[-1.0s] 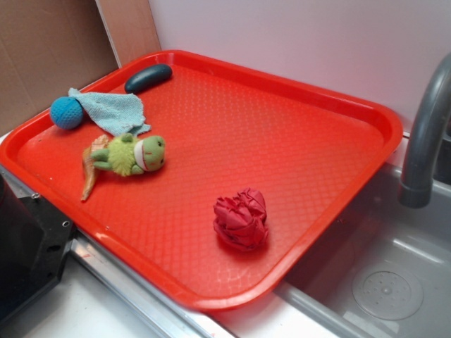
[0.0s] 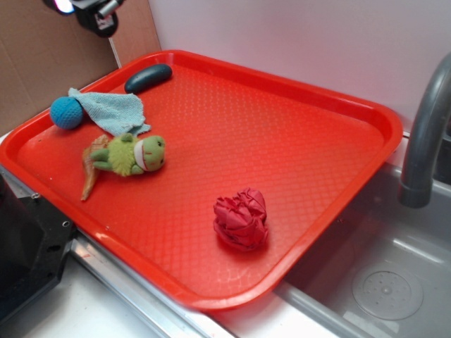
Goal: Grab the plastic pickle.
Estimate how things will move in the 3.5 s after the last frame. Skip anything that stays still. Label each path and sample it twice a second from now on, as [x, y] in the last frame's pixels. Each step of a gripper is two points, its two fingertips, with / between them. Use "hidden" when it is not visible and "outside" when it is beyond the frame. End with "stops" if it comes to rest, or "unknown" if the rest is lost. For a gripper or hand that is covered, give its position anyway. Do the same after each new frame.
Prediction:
dark green plastic pickle: [148, 77] [148, 77] [148, 77] [152, 79] [133, 70] [117, 60] [110, 46] [102, 32]
robot's right gripper: [72, 13]/[105, 29] [105, 48]/[129, 64] [130, 72]/[153, 89] [151, 75]/[172, 92] [152, 82]/[170, 91] [125, 52]/[146, 59] [98, 55]/[123, 62] [111, 41]/[138, 45]

